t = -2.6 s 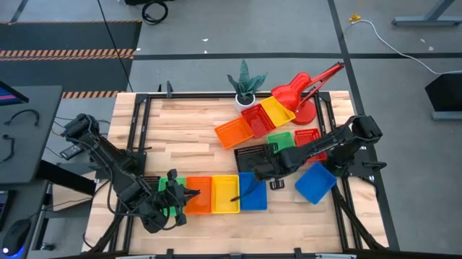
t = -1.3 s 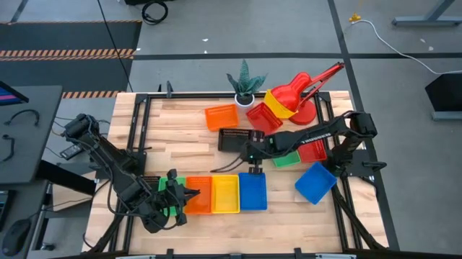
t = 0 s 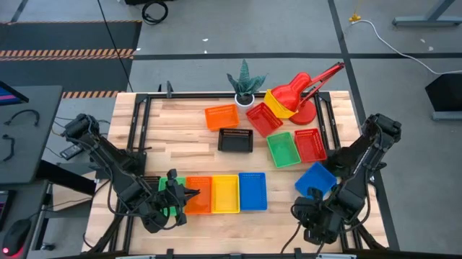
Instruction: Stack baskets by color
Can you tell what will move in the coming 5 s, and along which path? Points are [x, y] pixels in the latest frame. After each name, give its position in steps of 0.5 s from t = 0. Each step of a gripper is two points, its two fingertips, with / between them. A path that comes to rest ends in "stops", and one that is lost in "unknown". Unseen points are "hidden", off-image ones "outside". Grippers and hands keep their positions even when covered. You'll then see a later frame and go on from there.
red plastic basket: [310, 145] [310, 145] [310, 145] [310, 145] [310, 145] [310, 145] [311, 145] [303, 154] [279, 177] [284, 192] [279, 187]
green plastic basket: [284, 150] [284, 150] [284, 150] [284, 150] [284, 150] [284, 150] [284, 150] [284, 150] [284, 152] [290, 161] [287, 147]
robot's right gripper: [300, 224]/[300, 217] [305, 208]/[308, 200] [285, 183]/[286, 174] [276, 173]/[275, 164] [297, 159]/[298, 151] [307, 164]/[308, 156] [305, 162]/[305, 160] [303, 153]/[303, 152] [280, 190]/[280, 190] [280, 209]/[280, 209] [273, 207]/[273, 204]

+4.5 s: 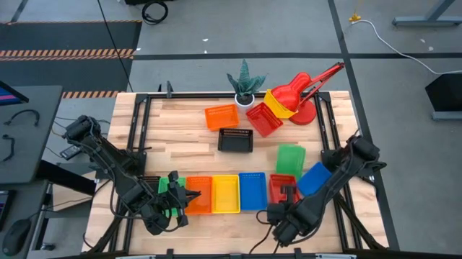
green plastic basket: [290, 161] [287, 147] stops
robot's left gripper: [201, 193]/[201, 194] [201, 193]/[201, 194] [201, 193]/[201, 194] [201, 193]/[202, 194] [202, 193]/[202, 194] [202, 193]/[202, 194] [202, 193]/[202, 194] [202, 193]/[202, 194] [202, 194]/[202, 194] [209, 157]/[209, 158] [209, 122]/[208, 129]
robot's right gripper: [280, 209]/[280, 209] [273, 207]/[273, 204] [278, 192]/[279, 186] [268, 193]/[268, 193] [269, 192]/[269, 192] [271, 196]/[271, 196] [277, 197]/[277, 193] [268, 189]/[268, 188] [269, 190]/[269, 189] [262, 201]/[262, 200] [257, 208]/[257, 207]

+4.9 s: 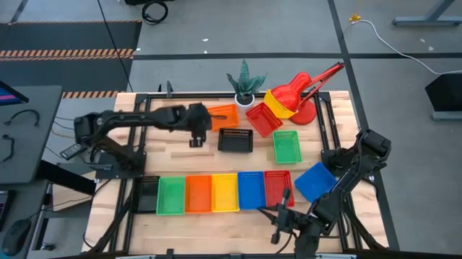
orange plastic basket: [222, 117] [220, 117] [213, 146] [206, 175] [201, 187] [199, 192] stops
black plastic basket: [235, 140] [235, 140] [237, 147] [238, 153] stops
robot's left gripper: [207, 124]/[207, 130] [212, 125]/[212, 131] [201, 137]/[201, 137] [205, 195]/[206, 195] [205, 203]/[206, 203] [201, 203]/[205, 204] [206, 199]/[212, 205] [203, 225]/[204, 227] [202, 214]/[202, 214] [189, 196]/[189, 196] [216, 168]/[215, 169]
robot's right gripper: [257, 208]/[257, 207] [256, 209]/[257, 208] [258, 215]/[258, 214] [261, 219]/[262, 217] [263, 216]/[263, 215] [263, 217]/[263, 216] [264, 219]/[265, 218] [264, 218]/[264, 217] [263, 218]/[264, 217] [263, 218]/[263, 217] [257, 216]/[257, 215]

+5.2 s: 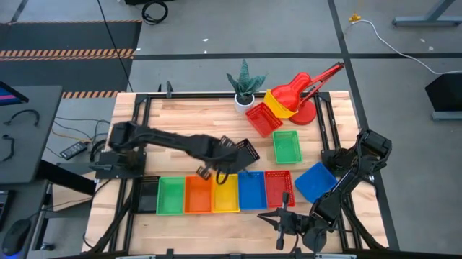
black plastic basket: [239, 156] [242, 155] [202, 169] [163, 183] [147, 188] [136, 190] [144, 195] stops
robot's left gripper: [222, 159]/[220, 163] [228, 158]/[224, 163] [220, 152]/[220, 153] [161, 189]/[161, 190] [136, 215]/[136, 216] [134, 208]/[134, 208] [138, 213]/[138, 215] [134, 206]/[136, 215] [145, 209]/[145, 210] [146, 213]/[146, 214] [144, 215]/[145, 215]

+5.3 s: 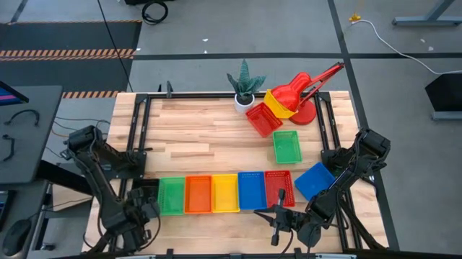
green plastic basket: [287, 147] [287, 147] [287, 147] [287, 147] [287, 147] [287, 147] [287, 147] [287, 146] [265, 141] [223, 160] [213, 159]
robot's left gripper: [148, 214]/[148, 215] [150, 214]/[150, 214] [146, 211]/[146, 211] [178, 205]/[179, 206] [190, 198]/[191, 199] [196, 198]/[196, 199] [196, 199]/[196, 200] [196, 199]/[196, 199] [196, 199]/[196, 199] [197, 202]/[198, 203] [208, 173]/[209, 186]
robot's right gripper: [253, 212]/[253, 211] [253, 212]/[253, 211] [253, 211]/[253, 210] [251, 200]/[251, 199] [256, 160]/[257, 160] [278, 161]/[278, 160] [296, 164]/[296, 159] [296, 163]/[296, 162] [276, 158]/[277, 157] [235, 178]/[235, 178] [223, 175]/[223, 174]

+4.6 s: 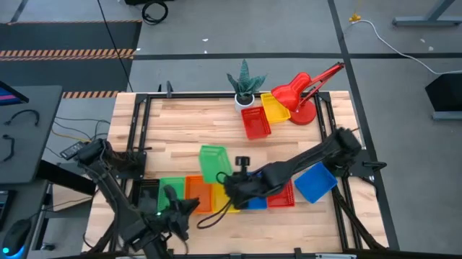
green plastic basket: [215, 164] [212, 157] [210, 157] [209, 158] [199, 168] [183, 183] [168, 199] stops
robot's left gripper: [200, 198]/[200, 201] [209, 169]/[210, 184] [209, 169]/[209, 175] [205, 174]/[205, 174] [181, 184]/[181, 185] [158, 213]/[158, 214] [162, 216]/[162, 217] [163, 209]/[164, 219] [174, 207]/[174, 208] [160, 201]/[160, 201] [196, 198]/[196, 199]
robot's right gripper: [230, 180]/[230, 179] [224, 174]/[224, 173] [224, 174]/[224, 174] [221, 177]/[221, 177] [220, 201]/[220, 192] [231, 211]/[233, 203] stops

